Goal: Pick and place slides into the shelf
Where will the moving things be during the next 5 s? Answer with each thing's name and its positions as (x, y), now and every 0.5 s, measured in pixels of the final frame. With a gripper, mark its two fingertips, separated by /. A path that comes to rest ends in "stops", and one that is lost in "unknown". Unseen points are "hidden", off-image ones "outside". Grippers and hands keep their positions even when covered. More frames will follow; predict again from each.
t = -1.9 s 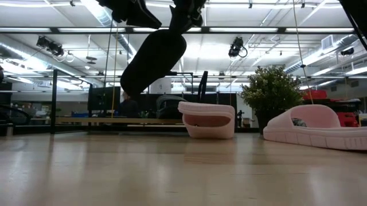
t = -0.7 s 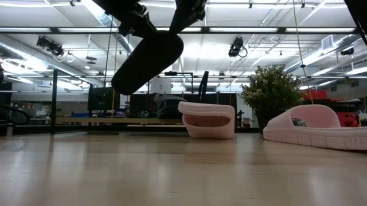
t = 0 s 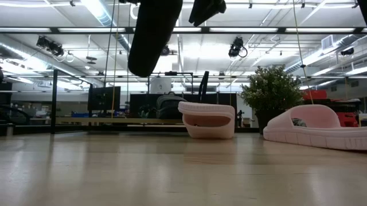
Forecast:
black slide with striped strap: (155, 31) (153, 51) (154, 58) (150, 59) (147, 60) (144, 62) (143, 64) (144, 66) (144, 74) (145, 83) (145, 88)
robot's left gripper: outside (157, 17)/(157, 17) (155, 18)/(155, 17) (152, 26)/(152, 26) (142, 28)/(141, 28) (141, 31)/(139, 31) (141, 32)/(139, 31) (138, 22)/(134, 15) (124, 6)/outside stops
robot's right gripper: (190, 23)/(195, 27) (190, 21)/(194, 26) (175, 1)/(177, 7) outside/(172, 2) outside/(163, 5) (148, 18)/(153, 24) (148, 26)/(149, 27) (148, 25)/(149, 26) (140, 55)/(141, 55) (142, 67)/(143, 66) (143, 70)/(144, 70)

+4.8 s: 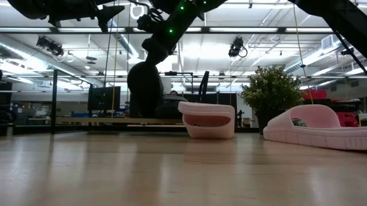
black slide with striped strap: (145, 88) (144, 88) (143, 94) (144, 102) (145, 105) stops
robot's left gripper: (124, 7)/outside (124, 7)/outside (124, 7)/outside (124, 7)/outside (124, 7)/outside (124, 7)/outside (125, 13)/(123, 4) (130, 16)/(127, 6) (137, 4)/outside outside (142, 15)/(141, 3)
robot's right gripper: (144, 69)/(145, 69) (142, 70)/(143, 70) (138, 79)/(140, 80) (143, 95)/(144, 95) (145, 98)/(149, 99) (146, 99)/(152, 101) (173, 50)/(176, 55) (241, 65)/(239, 67) (298, 76)/(296, 80) (296, 80)/(293, 85) (292, 76)/(285, 80)

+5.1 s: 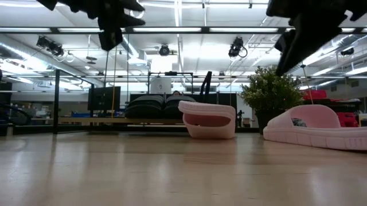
robot's left gripper: (144, 25)/(144, 14) (149, 59)/(147, 53) (148, 65)/(145, 58) (130, 84)/(125, 78) (130, 84)/(125, 78) (130, 84)/(125, 79) (130, 84)/(126, 79) (130, 83)/(126, 79) (130, 83)/(126, 79) (131, 84)/(127, 79) (132, 84)/(129, 80)
robot's right gripper: (285, 70)/(278, 75) (255, 75)/(251, 79) (214, 71)/(213, 76) (197, 90)/(199, 83) (204, 102)/(202, 91) (216, 113)/(208, 97) (208, 121)/(202, 104) (206, 125)/(203, 114) (212, 116)/(212, 116) (224, 85)/(224, 85) (282, 71)/(282, 71)

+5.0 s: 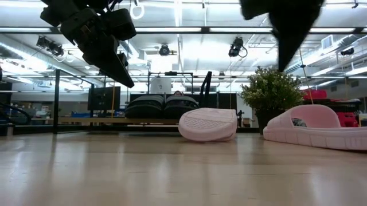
pink slide: (317, 129) (317, 129) (317, 129) (318, 125) (318, 69) (271, 16) (224, 10) (196, 23) (168, 36) (156, 41) (154, 39)
robot's left gripper: (132, 84)/(129, 80) (132, 84)/(129, 80) (132, 84)/(130, 80) (148, 67)/(148, 60) (168, 44)/(169, 35) (174, 9)/outside (153, 0)/outside (133, 1)/outside outside (142, 2)/(139, 3) (161, 12)/(154, 20)
robot's right gripper: (282, 71)/(282, 71) (331, 103)/(321, 95) (322, 123)/(316, 111) (314, 127)/(312, 124) (320, 86)/(319, 86) (264, 14)/(265, 15) (217, 12)/(217, 12) (175, 29)/(176, 29) (162, 55)/(162, 55) (157, 52)/(157, 53) (156, 53)/(157, 54)

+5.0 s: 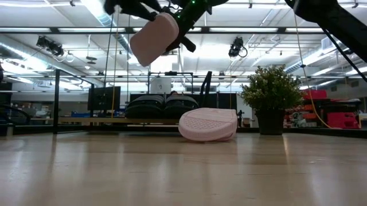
pink slide: (154, 39) (154, 39) (153, 38) (144, 32) (129, 28) (113, 28) (110, 27) (114, 27) stops
robot's left gripper: (161, 12)/(154, 20) (170, 17)/(165, 26) (168, 19)/(165, 23) (158, 13)/(158, 16) outside outside outside outside outside outside outside
robot's right gripper: (156, 53)/(157, 54) (155, 53)/(155, 53) (154, 52)/(155, 52) (152, 47)/(157, 50) (153, 29)/(159, 36) outside/(141, 1) outside outside outside outside outside

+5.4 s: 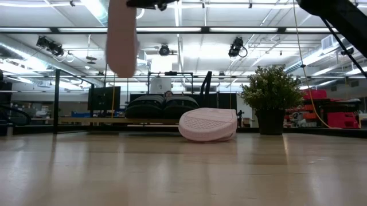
pink slide: (122, 33) (112, 61) (109, 71) (105, 82) (103, 91) (103, 92) (104, 92) (102, 95) (100, 98) (98, 104) (97, 109)
robot's right gripper: (127, 3)/(128, 4) (111, 33)/(113, 33) (106, 55)/(107, 54) (105, 58)/(107, 57) (100, 68)/(101, 66) (102, 71)/(104, 69) (104, 71)/(105, 70) (99, 78)/(102, 77) (96, 83)/(100, 80) (91, 82)/(96, 80) (98, 102)/(102, 101)

